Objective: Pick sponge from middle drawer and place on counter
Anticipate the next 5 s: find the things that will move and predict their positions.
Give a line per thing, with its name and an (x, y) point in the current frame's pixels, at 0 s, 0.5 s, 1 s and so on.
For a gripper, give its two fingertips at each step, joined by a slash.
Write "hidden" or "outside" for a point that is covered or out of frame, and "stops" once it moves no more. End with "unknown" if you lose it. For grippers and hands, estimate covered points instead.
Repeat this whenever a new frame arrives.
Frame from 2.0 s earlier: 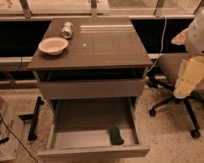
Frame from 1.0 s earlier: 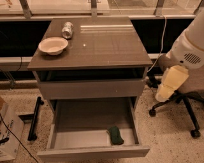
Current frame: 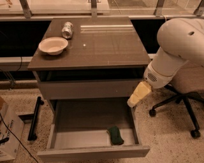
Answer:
robot gripper with yellow fingers: (130, 105)/(152, 84) (123, 109)/(150, 92) (116, 113)/(147, 99) (110, 117)/(142, 105) (107, 119)/(139, 109) (104, 120)/(135, 113) (99, 121)/(130, 119) (98, 122)/(128, 123) (98, 123)/(127, 125) (97, 127)/(125, 130) (99, 131)/(125, 135)

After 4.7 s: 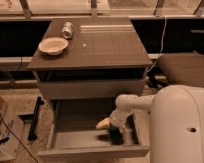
green and yellow sponge: (115, 136) (115, 136) (116, 136) (115, 136) (114, 136) (114, 135) (113, 134) (112, 132) (109, 128) (108, 121) (107, 116)
robot gripper with yellow fingers: (97, 128)/(125, 132) (100, 133)/(125, 136) (105, 135)/(124, 137) (108, 136)/(122, 137) (107, 137)/(121, 137) (107, 135)/(121, 135) (107, 134)/(120, 134) (105, 132)/(118, 131) (103, 128)/(114, 126) (102, 122)/(112, 119) (100, 117)/(111, 113)

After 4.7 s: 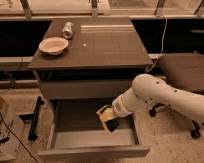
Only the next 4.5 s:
green and yellow sponge: (108, 118) (107, 114) (106, 110) (106, 101) (107, 82) (110, 63) (116, 54) (121, 52) (121, 55) (122, 56)
robot gripper with yellow fingers: (101, 120)/(112, 116) (100, 116)/(111, 112) (98, 112)/(109, 108) (98, 103)/(109, 99) (98, 84)/(110, 80) (102, 66)/(113, 62) (109, 56)/(119, 52) (114, 54)/(124, 50) (114, 58)/(124, 52) (112, 59)/(129, 51)

